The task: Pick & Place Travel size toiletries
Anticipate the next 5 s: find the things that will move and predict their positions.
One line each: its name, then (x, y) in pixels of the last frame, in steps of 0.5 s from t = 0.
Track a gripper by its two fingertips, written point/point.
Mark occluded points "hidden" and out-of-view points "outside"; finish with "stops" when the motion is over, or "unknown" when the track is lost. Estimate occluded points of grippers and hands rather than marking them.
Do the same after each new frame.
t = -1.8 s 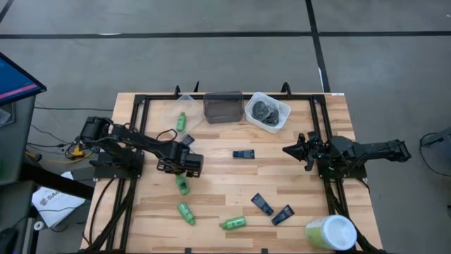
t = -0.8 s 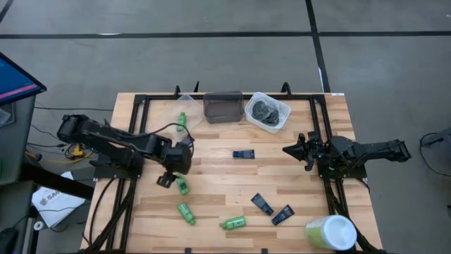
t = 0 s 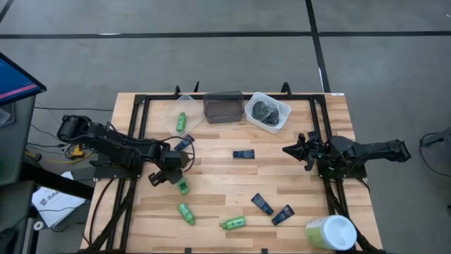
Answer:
green bottle: (182, 183) (181, 184) (180, 185) (192, 169) (200, 145) (190, 116) (185, 107) (183, 112) (184, 114) (188, 113) (190, 113)
robot's left gripper: (181, 173)/(172, 180) (179, 175)/(170, 181) (177, 177)/(173, 179) (183, 169)/(181, 172) (192, 143)/(192, 147) (184, 112)/(186, 115) (179, 113)/(181, 116) (174, 116)/(177, 119) (174, 120)/(177, 124) (178, 110)/(185, 118) (189, 150)/(185, 163)

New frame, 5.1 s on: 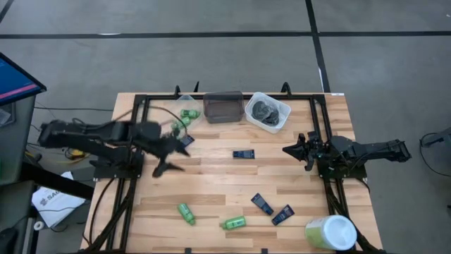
green bottle: (186, 214) (186, 214) (186, 214) hidden hidden hidden hidden (188, 137) (177, 115) (175, 117) (174, 119)
robot's left gripper: (190, 157)/(185, 170) (193, 203)/(183, 215) (199, 218)/(190, 230) (198, 222)/(189, 232) (196, 219)/(190, 226) (197, 217)/(192, 224) (203, 187)/(200, 195) (193, 123)/(197, 130) (179, 105)/(184, 110) (180, 108)/(185, 114) (184, 106)/(192, 115)

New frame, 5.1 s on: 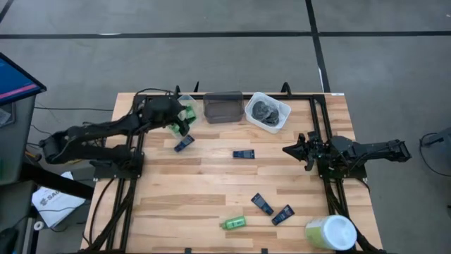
green bottle: (233, 223) (233, 223) (233, 223) (233, 223) (233, 223) (233, 223) (233, 223) (234, 223) (234, 222) (225, 195) (209, 150)
robot's left gripper: (189, 108)/(196, 118) (200, 159)/(199, 174) (212, 202)/(209, 219) (224, 217)/(222, 233) (225, 219)/(225, 234) (225, 219)/(225, 234) (223, 217)/(224, 229) (224, 217)/(225, 228) (226, 219)/(226, 225) (228, 218)/(228, 223) (213, 160)/(215, 165)

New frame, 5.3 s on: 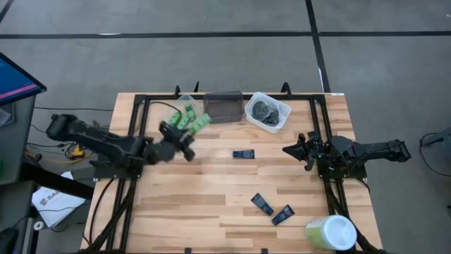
green bottle: (199, 123) (181, 110) (179, 116) (178, 120) (178, 122) stops
dark blue tube: (185, 143) (185, 143) (185, 143) (185, 143) (185, 143) (185, 143) (185, 143) (185, 143) (185, 143) (186, 144) (195, 148)
robot's left gripper: (191, 128)/(195, 131) (175, 114)/(178, 117) (174, 119)/(179, 122) (182, 111)/(191, 118) (179, 139)/(188, 147) (173, 147)/(183, 153) (173, 142)/(181, 150) (175, 143)/(182, 151) (174, 146)/(181, 154) (175, 146)/(179, 151) (178, 150)/(182, 153)

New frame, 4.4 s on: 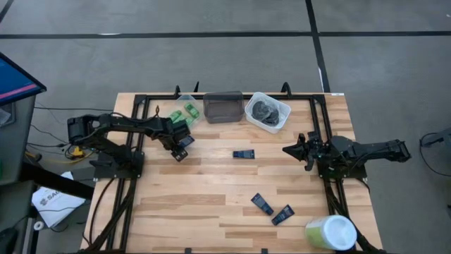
green bottle: (174, 116) (174, 121) (173, 125) stops
dark blue tube: (185, 143) (193, 147) (202, 152) (205, 118) (219, 92) (227, 101) (228, 103) (225, 103) (223, 106) stops
robot's left gripper: (175, 147)/(179, 152) (177, 148)/(180, 151) (194, 157)/(197, 159) (204, 124)/(207, 125) (214, 100)/(218, 103) (223, 108)/(225, 112) (219, 106)/(222, 110) (216, 106)/(219, 110) (215, 109)/(218, 113) (215, 104)/(221, 113) (236, 126)/(236, 139)

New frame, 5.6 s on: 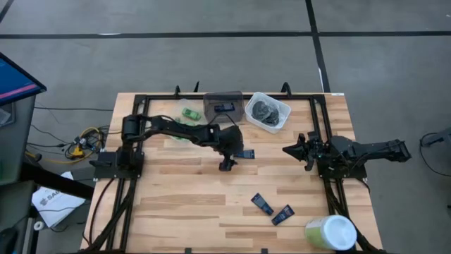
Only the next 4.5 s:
dark blue tube: (244, 154) (245, 154) (245, 155) (245, 155) (247, 151) (237, 102) (228, 102) (229, 114) stops
robot's left gripper: (239, 151)/(238, 163) (238, 150)/(238, 161) (238, 151)/(238, 161) (237, 152)/(238, 158) (239, 149)/(239, 154) (228, 105)/(231, 110) (220, 104)/(223, 109) (220, 106)/(222, 112) (196, 75)/(199, 80) (168, 95)/(168, 95)
robot's right gripper: (283, 149)/(283, 149) (283, 149)/(283, 149) (283, 149)/(283, 149) (283, 149)/(283, 149) (283, 149)/(283, 149) (283, 149)/(283, 149) (283, 149)/(283, 149) (283, 149)/(283, 149) (283, 148)/(283, 148) (293, 128)/(293, 126)

